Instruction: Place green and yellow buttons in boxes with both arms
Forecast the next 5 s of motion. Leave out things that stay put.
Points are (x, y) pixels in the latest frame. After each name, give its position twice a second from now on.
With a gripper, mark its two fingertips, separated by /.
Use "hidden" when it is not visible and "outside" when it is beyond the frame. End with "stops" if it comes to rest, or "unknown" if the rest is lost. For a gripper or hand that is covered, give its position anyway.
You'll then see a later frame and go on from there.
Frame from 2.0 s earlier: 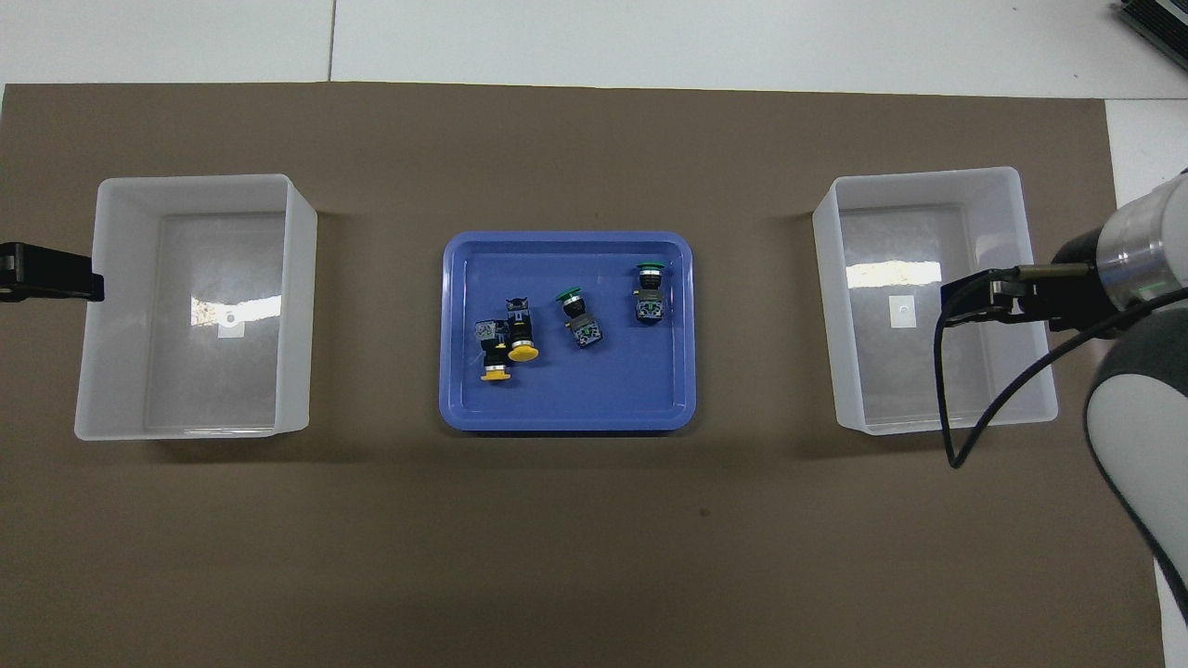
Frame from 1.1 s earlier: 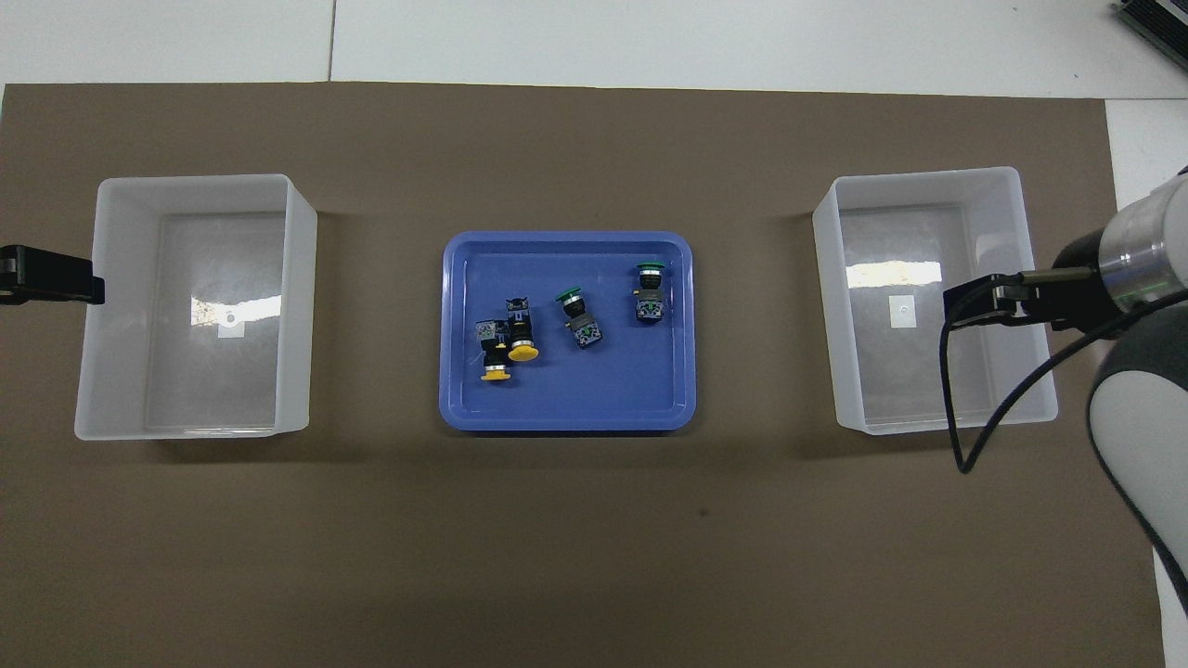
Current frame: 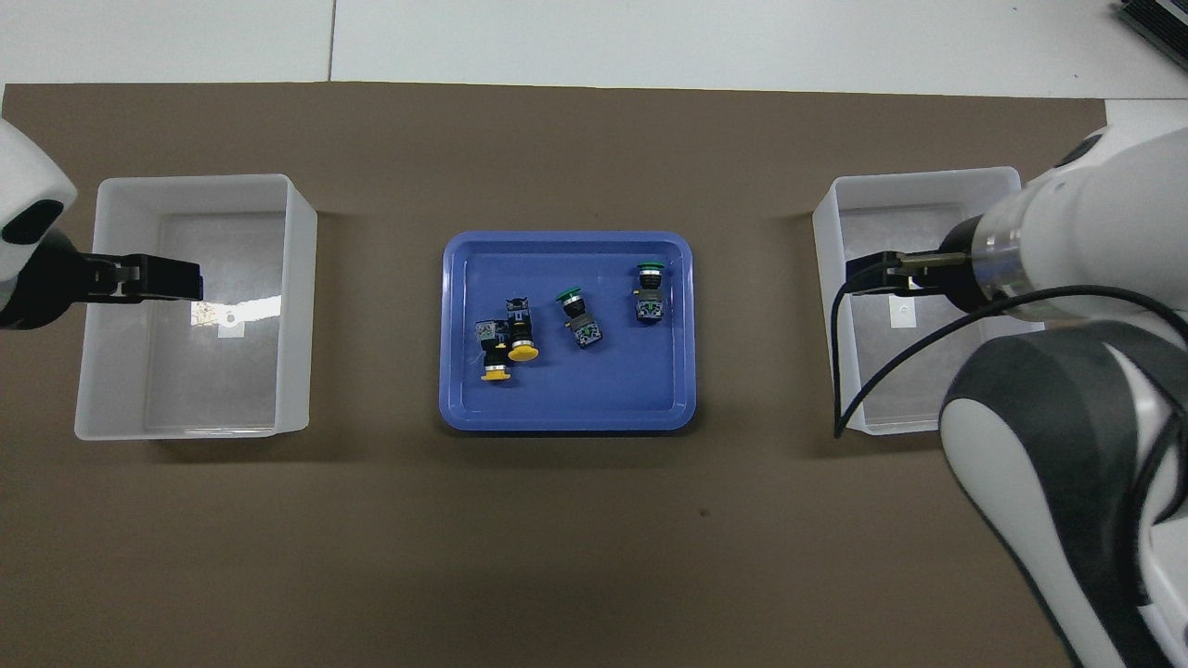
green button: (650, 293) (650, 293) (650, 293) (650, 293) hidden (659, 273) (728, 264) (841, 258) (936, 255) (939, 242) (928, 239)
robot's left gripper: (191, 286)/(88, 289) (288, 286)/(195, 298) (399, 281)/(320, 302) (452, 272)/(381, 293) (455, 286)/(387, 306) (463, 301)/(397, 319) (486, 310)/(424, 326) (509, 322)/(456, 335) (506, 322)/(465, 332) (504, 322)/(475, 330) (494, 328)/(488, 330)
robot's right gripper: (949, 284)/(858, 284) (794, 276)/(717, 273) (718, 285)/(650, 284) (692, 295)/(627, 296) (676, 297)/(622, 298) (664, 295)/(637, 295) (728, 270)/(698, 267) (862, 272)/(830, 271) (957, 264)/(926, 267) (956, 251)/(928, 255) (944, 246)/(917, 250)

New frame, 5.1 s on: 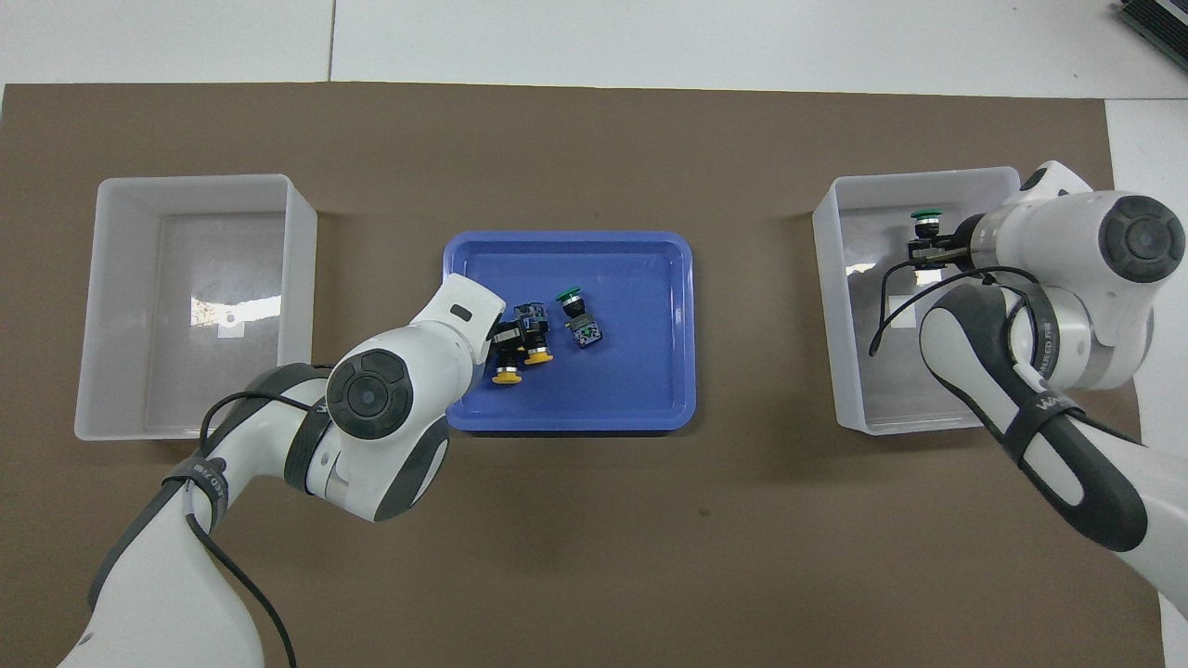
green button: (579, 317) (579, 317) (579, 317) (579, 317) (579, 317) (579, 317) (579, 317) (579, 317) (580, 316) (591, 309) (683, 269)
yellow button: (505, 354) (507, 354) (507, 355) (509, 356) (510, 356) (497, 339) (434, 307) (303, 293) (212, 286) (211, 300) (234, 298)
robot's left gripper: (492, 329)/(490, 330) (503, 326)/(476, 333) (516, 328)/(470, 340) (526, 347)/(487, 356) (519, 356)/(492, 362) (511, 345)/(490, 350) (453, 309)/(428, 315) (327, 300)/(300, 303) (209, 291)/(182, 292) (224, 307)/(199, 309) (246, 303)/(222, 305)
robot's right gripper: (942, 246)/(915, 250) (955, 239)/(900, 247) (971, 230)/(901, 237) (934, 245)/(856, 256) (851, 267)/(774, 279) (755, 286)/(683, 299) (681, 296)/(613, 311) (634, 310)/(572, 333) (620, 318)/(568, 340) (608, 320)/(583, 331) (706, 285)/(676, 290)

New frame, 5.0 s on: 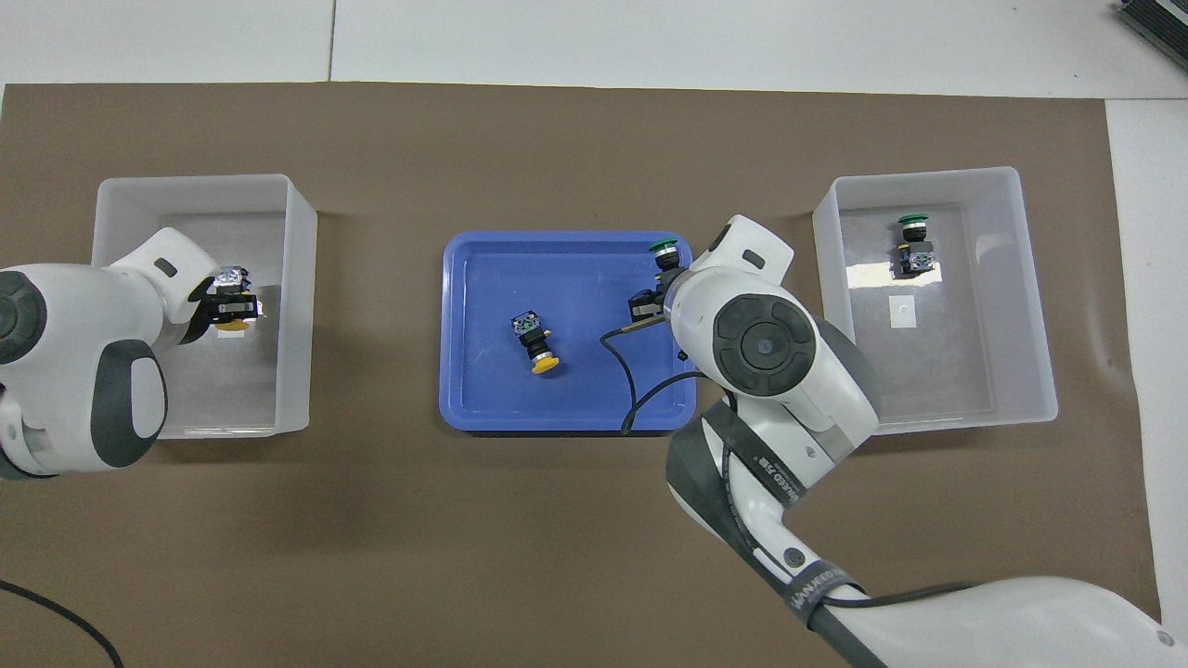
green button: (670, 271) (814, 253) (891, 250) (907, 246) (896, 246) (890, 249) stops
yellow button: (232, 299) (258, 293) (258, 293) (258, 293) hidden (258, 293) (258, 293) (258, 293) (258, 293) (258, 293) hidden
yellow button: (535, 343) (535, 343) (535, 343) (535, 343) (535, 343) (535, 343) (535, 343) (535, 345) (536, 345) (524, 325) (434, 300)
robot's left gripper: (246, 304)/(222, 306) (245, 280)/(203, 283) (255, 247)/(206, 249) (370, 240)/(325, 253) (478, 257)/(439, 280) (521, 291)/(486, 315) (542, 304)/(508, 326) (538, 315)/(513, 332) (539, 316)/(515, 332) (526, 299)/(503, 314) (442, 270)/(414, 283)
robot's right gripper: (693, 284)/(664, 291) (834, 273)/(800, 273) (926, 265)/(893, 269) (933, 259)/(903, 261) (915, 259)/(887, 260) (912, 259)/(885, 259) (938, 250)/(876, 248) (977, 259)/(897, 255) (1017, 286)/(927, 275) (1055, 299)/(956, 286) (1065, 301)/(964, 290)

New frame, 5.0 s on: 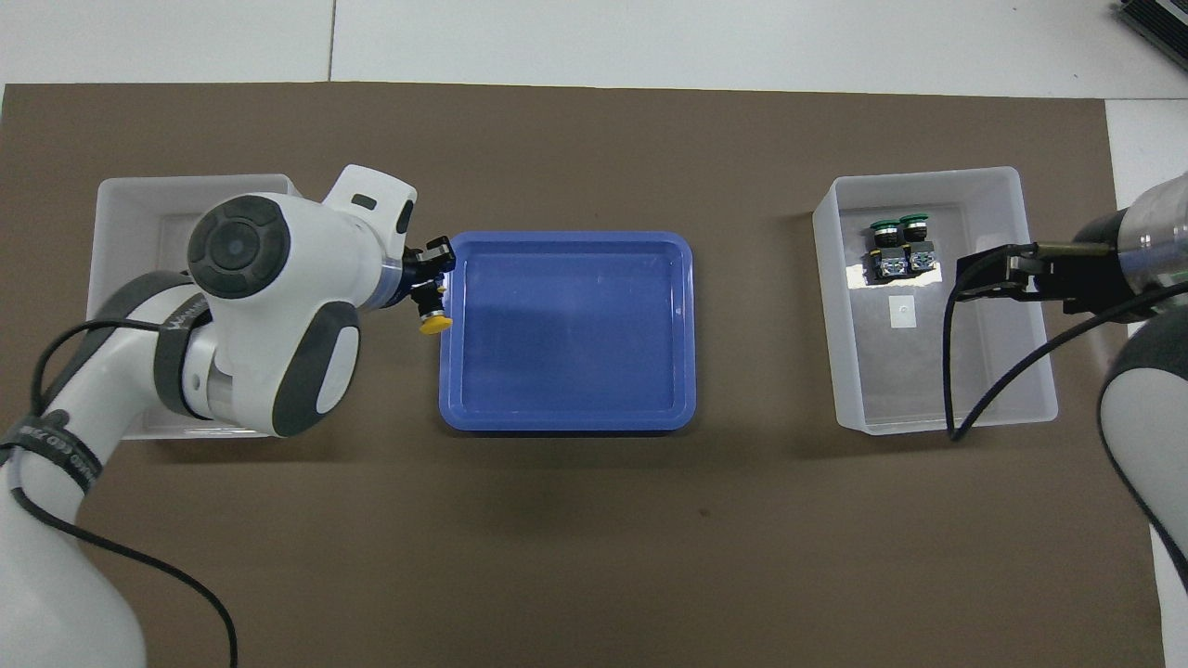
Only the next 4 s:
yellow button: (429, 299) (280, 275) (177, 294) (166, 321) (180, 314) stops
robot's left gripper: (434, 268)/(406, 282) (296, 248)/(264, 256) (190, 270)/(157, 273) (176, 300)/(142, 303) (177, 274)/(127, 276) (165, 262)/(109, 261) (144, 297)/(59, 292) (95, 319)/outside (79, 316)/outside
robot's right gripper: (1066, 301)/(965, 290) (1083, 317)/(979, 306) (1061, 325)/(959, 317) (1061, 326)/(959, 318) (1075, 325)/(972, 315) (1078, 319)/(976, 313) (1082, 314)/(981, 306) (1067, 316)/(968, 318) (1066, 315)/(967, 317)

